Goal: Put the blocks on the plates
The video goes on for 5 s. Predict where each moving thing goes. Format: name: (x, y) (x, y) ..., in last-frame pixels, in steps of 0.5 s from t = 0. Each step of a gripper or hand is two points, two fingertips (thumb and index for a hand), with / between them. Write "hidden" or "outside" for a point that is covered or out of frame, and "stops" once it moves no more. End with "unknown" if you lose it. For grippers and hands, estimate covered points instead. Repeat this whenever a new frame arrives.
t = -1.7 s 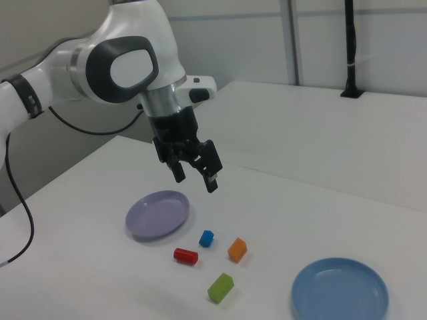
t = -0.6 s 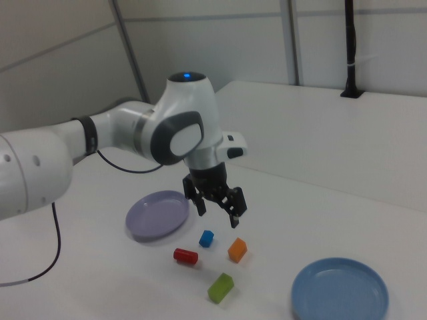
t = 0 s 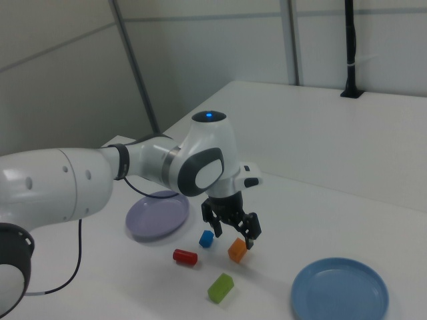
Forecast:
orange block: (238, 250) (241, 247) (244, 243) (274, 254) (324, 276) (322, 285) (319, 293) stops
green block: (221, 288) (221, 288) (221, 288) (221, 288) (221, 288) (221, 288) (221, 288) (221, 288) (221, 288) (234, 272) (274, 274)
gripper: (249, 247)/(221, 236) (246, 255)/(227, 249) (243, 253)/(233, 249) (280, 234)/(270, 229) (334, 279)/(322, 271) (338, 302)/(318, 286) (314, 282)/(283, 261) (240, 277)/(212, 262) (233, 301)/(213, 290) (234, 288)/(225, 282) (299, 265)/(289, 257)

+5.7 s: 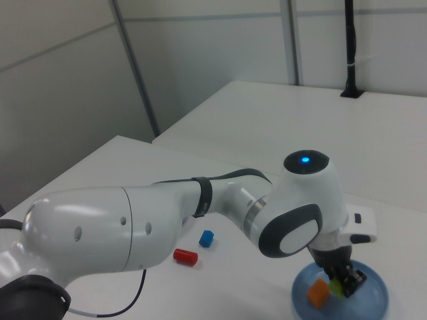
green block: (341, 285) (353, 293) (360, 297) stops
blue block: (206, 239) (206, 239) (206, 239) (206, 239) (207, 239) (210, 240) (201, 233) (175, 215) (163, 207) (169, 211) (175, 214)
gripper: (350, 294)/(337, 283) (354, 287)/(325, 265) (296, 246)/(268, 231) (238, 237)/(212, 228) (223, 239)/(197, 232) (221, 245)/(202, 242) (218, 241)/(207, 239) (187, 212)/(177, 209) (166, 211)/(156, 208) (177, 212)/(156, 205) (195, 223)/(168, 219)

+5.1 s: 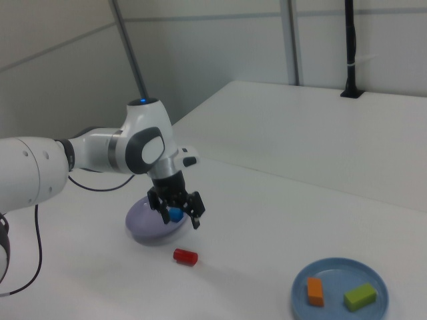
red cylinder block: (185, 257) (185, 257) (182, 261) (177, 267) (172, 273) (166, 285) (157, 301) (150, 313) hidden hidden hidden
gripper: (196, 228)/(169, 223) (199, 248)/(171, 243) (202, 255)/(174, 253) (201, 255)/(172, 254) (200, 258)/(171, 256) (189, 265)/(161, 264) (184, 270)/(154, 268) (177, 285)/(145, 285) (197, 250)/(167, 245) (224, 213)/(199, 203) (227, 192)/(203, 180)

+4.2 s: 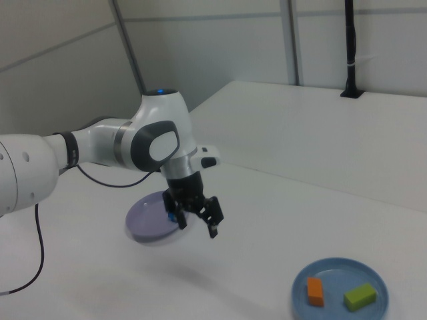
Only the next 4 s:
red cylinder block: hidden hidden hidden hidden hidden (48, 307) (44, 306) (37, 305) (31, 303)
human hand: outside outside outside outside outside (39, 317)/(59, 294) (34, 315)/(53, 294) (26, 310)/(43, 294) (18, 307)/(34, 295)
gripper: (213, 237)/(185, 229) (227, 196)/(202, 185) (228, 190)/(203, 178) (227, 190)/(203, 178) (226, 191)/(202, 179) (226, 192)/(202, 179) (226, 192)/(202, 180) (227, 192)/(203, 180) (229, 193)/(205, 181)

